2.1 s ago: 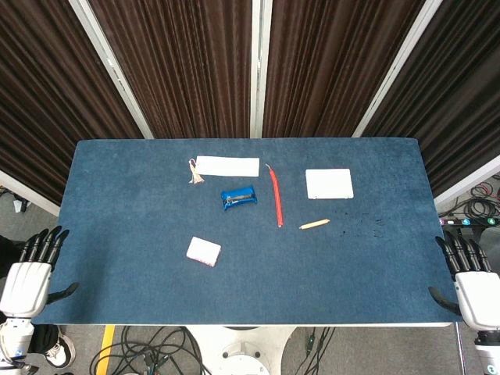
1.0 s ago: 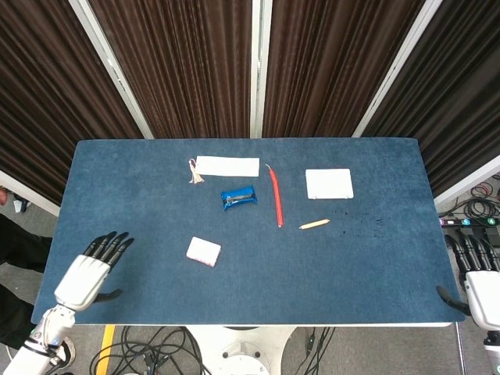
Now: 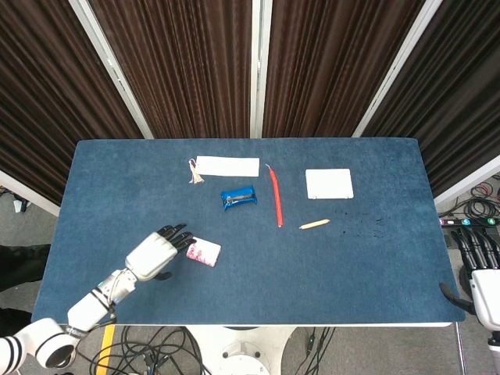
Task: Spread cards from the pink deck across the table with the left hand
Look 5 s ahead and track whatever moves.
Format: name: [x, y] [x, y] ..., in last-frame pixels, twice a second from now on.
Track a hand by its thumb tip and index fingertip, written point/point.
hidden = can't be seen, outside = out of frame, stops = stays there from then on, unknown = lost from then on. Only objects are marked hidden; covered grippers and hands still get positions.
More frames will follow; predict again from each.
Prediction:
pink patterned playing cards: [204, 251] [204, 251] [204, 251] [204, 251] [204, 251] [204, 251] [204, 251] [204, 251] [203, 251] [201, 250] [189, 241]
left robot hand: [172, 274]/[196, 241] [180, 270]/[204, 237] [187, 267]/[210, 237] [193, 264]/[213, 237] [195, 262]/[212, 238] [195, 262]/[211, 238] [195, 262]/[210, 239] [196, 262]/[211, 239] [196, 261]/[211, 238] [194, 260]/[208, 236] [182, 252]/[195, 228]

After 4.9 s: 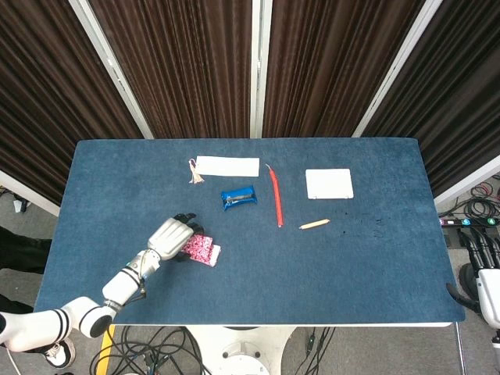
pink patterned playing cards: [197, 246] [159, 221] [162, 223] stops
left robot hand: [189, 256]/[203, 233] [152, 234]/[163, 209] [157, 236]/[166, 205] [166, 243]/[181, 208] [184, 262]/[205, 233] [197, 266]/[216, 239] [199, 265]/[216, 238] [197, 263]/[214, 239] stops

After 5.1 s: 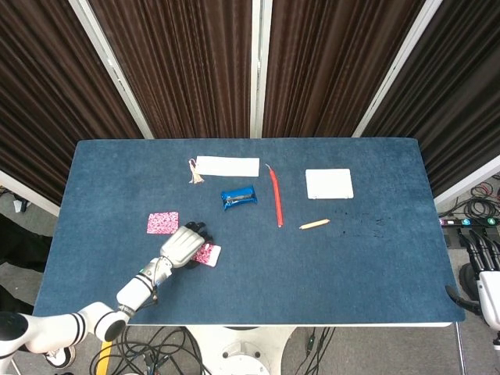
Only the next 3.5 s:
pink patterned playing cards: [205, 252] [205, 253] [205, 252] [206, 246] [209, 234] [214, 226] [216, 222] [216, 221]
left robot hand: [198, 263]/[212, 241] [199, 264]/[212, 241] [200, 264]/[212, 241] [201, 258]/[212, 236] [202, 245]/[215, 223] [207, 236]/[221, 212] [208, 235]/[223, 202] [196, 236]/[216, 199]
right robot hand: [446, 286]/[459, 235] [446, 286]/[459, 235] [446, 286]/[459, 235] [446, 286]/[459, 235] [448, 285]/[462, 235] [453, 284]/[469, 233] stops

